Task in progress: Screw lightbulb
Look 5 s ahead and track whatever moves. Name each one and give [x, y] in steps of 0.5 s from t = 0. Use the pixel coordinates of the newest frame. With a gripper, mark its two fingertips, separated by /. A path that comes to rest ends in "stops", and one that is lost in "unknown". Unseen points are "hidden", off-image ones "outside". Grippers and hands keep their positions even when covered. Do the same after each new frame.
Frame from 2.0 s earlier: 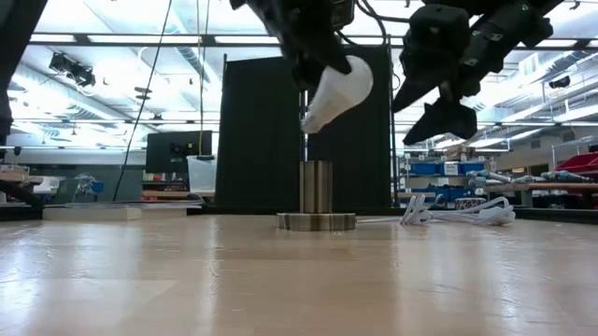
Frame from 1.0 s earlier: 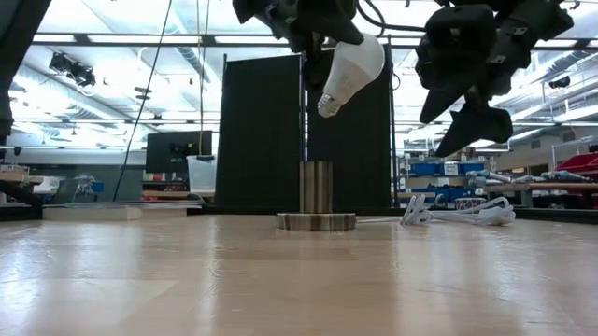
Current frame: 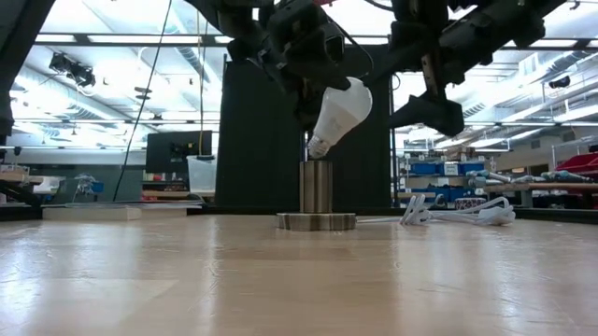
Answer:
white lightbulb: [341, 115] [340, 116] [339, 118] [342, 116] [338, 123] [334, 133] [334, 138] stops
brushed metal lamp base: [316, 200] [316, 200] [316, 200] [344, 200] stops
robot's left gripper: [349, 123]/[348, 91] [350, 122]/[349, 91] [347, 124]/[345, 92] [344, 125]/[343, 93] [338, 132]/[335, 102] [335, 140]/[333, 117] [335, 142]/[338, 122] [334, 134]/[340, 116] [334, 90]/[341, 70] [338, 65]/[351, 38] outside
robot's right gripper: [366, 85]/[381, 126] [350, 93]/[365, 133] [343, 82]/[355, 125] [351, 60]/[361, 106] [355, 68]/[366, 112] [355, 74]/[367, 116] [355, 75]/[366, 117] [355, 76]/[366, 117] [358, 82]/[371, 121] [369, 79]/[385, 114] [365, 13]/[382, 48]

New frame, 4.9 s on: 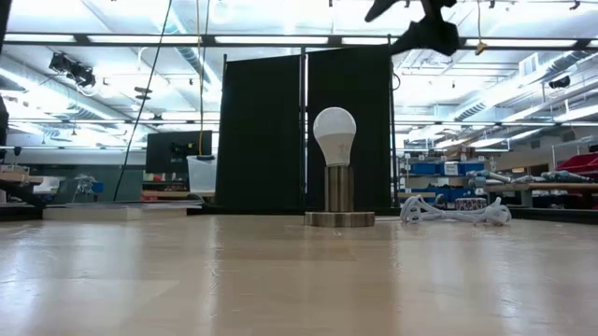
robot's left gripper: outside [259, 2]/outside [241, 82]/[245, 64] [256, 89]/[265, 69] [260, 83]/[274, 66] [261, 90]/[272, 67] [259, 82]/[270, 60] [260, 77]/[272, 52] [262, 74]/[274, 48] [260, 74]/[268, 53] [273, 80]/[284, 60]
robot's right gripper: [367, 21]/[384, 55] outside/[379, 33] outside/[366, 34] [361, 16]/[379, 44] [369, 58]/[380, 79] [385, 92]/[398, 107] [391, 116]/[405, 133] [396, 116]/[406, 132] [408, 138]/[420, 153] [396, 132]/[411, 152] [396, 132]/[413, 153]

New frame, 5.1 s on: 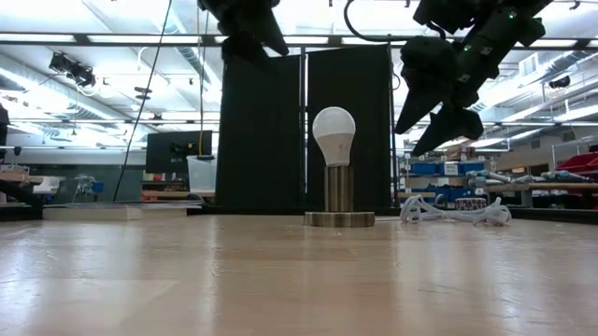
robot's left gripper: [277, 77]/[287, 58] [292, 88]/[293, 72] [320, 100]/[321, 87] [320, 99]/[323, 85] [314, 103]/[312, 93] [309, 121]/[303, 113] [321, 121]/[317, 116] [320, 123]/[314, 119] [331, 127]/[321, 127] [337, 123]/[331, 120] [340, 131]/[333, 129]
robot's right gripper: [397, 132]/[414, 153] [395, 135]/[409, 155] [373, 137]/[384, 156] [372, 168]/[375, 176] [336, 184]/[342, 191] stops

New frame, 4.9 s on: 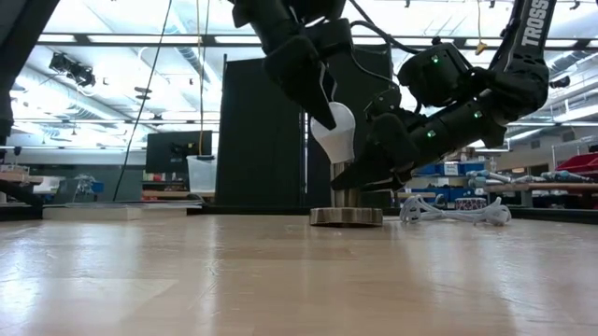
brushed metal lamp base: [346, 197] [345, 196] [345, 196] [345, 196] [344, 196] [342, 195] [338, 194] [333, 192] stops
robot's left gripper: [339, 132]/[333, 130] [343, 138]/[335, 140] [343, 149]/[336, 155] [347, 149]/[341, 154] [346, 151]/[346, 151] [348, 148]/[358, 141] [344, 150]/[356, 141] [335, 157]/[347, 148] stops
robot's right gripper: [334, 185]/[338, 190] [333, 184]/[337, 189] [333, 183]/[337, 188] [332, 183]/[337, 188] [333, 183]/[337, 188] [333, 183]/[337, 187] [329, 180]/[333, 184] [327, 179]/[329, 183] [318, 170]/[319, 174] [317, 170]/[321, 179] [323, 154]/[325, 169]

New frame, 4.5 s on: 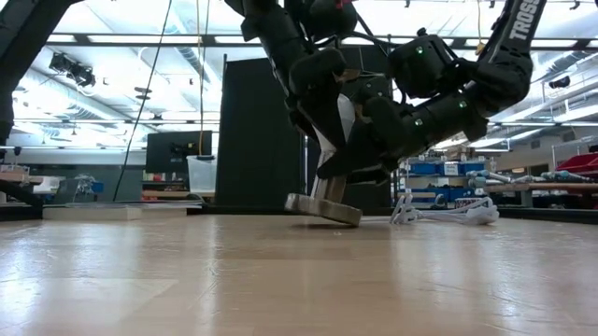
robot's left gripper: [336, 158]/[343, 151] [337, 158]/[344, 152] [336, 158]/[343, 152] [335, 160]/[342, 155] [337, 164]/[344, 158] [330, 168]/[336, 161] [330, 168]/[336, 164] [326, 157]/[334, 151] [309, 162]/[314, 153] [318, 140]/[324, 131] [318, 140]/[323, 129]
robot's right gripper: [317, 170]/[321, 179] [323, 154]/[325, 169] [353, 171]/[347, 182] [337, 186]/[336, 194] [340, 195]/[339, 205] [333, 192]/[341, 204] [332, 191]/[340, 203] [332, 182]/[339, 195] [345, 161]/[349, 174] [355, 131]/[353, 149] [351, 116]/[349, 135]

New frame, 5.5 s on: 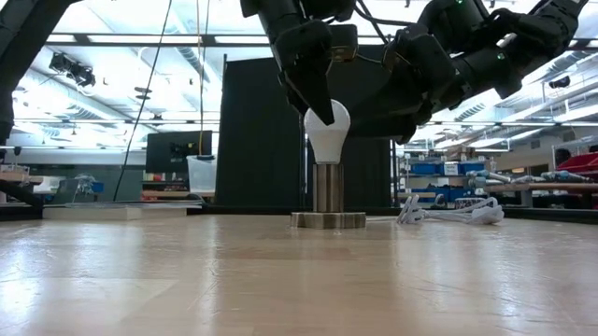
brushed metal lamp base: [328, 200] [328, 200] [328, 200] [330, 200] [334, 200] [337, 200] [334, 200] [335, 200] [337, 200] stops
robot's left gripper: [327, 137]/[330, 126] [324, 153]/[326, 148] [332, 151]/[335, 145] [332, 159]/[331, 157] [333, 159]/[332, 156] [338, 158]/[337, 153] [337, 158]/[336, 153] [337, 158]/[336, 153] [337, 158]/[336, 153] [340, 157]/[339, 151] [339, 165]/[338, 159]
robot's right gripper: [351, 115]/[348, 133] [350, 117]/[348, 135] [350, 119]/[349, 137] [353, 126]/[353, 144] [370, 152]/[367, 164] [378, 180]/[378, 185] [346, 207]/[342, 207] [340, 201]/[336, 203] [355, 209]/[345, 211] [349, 206]/[342, 206] [354, 217]/[346, 214]

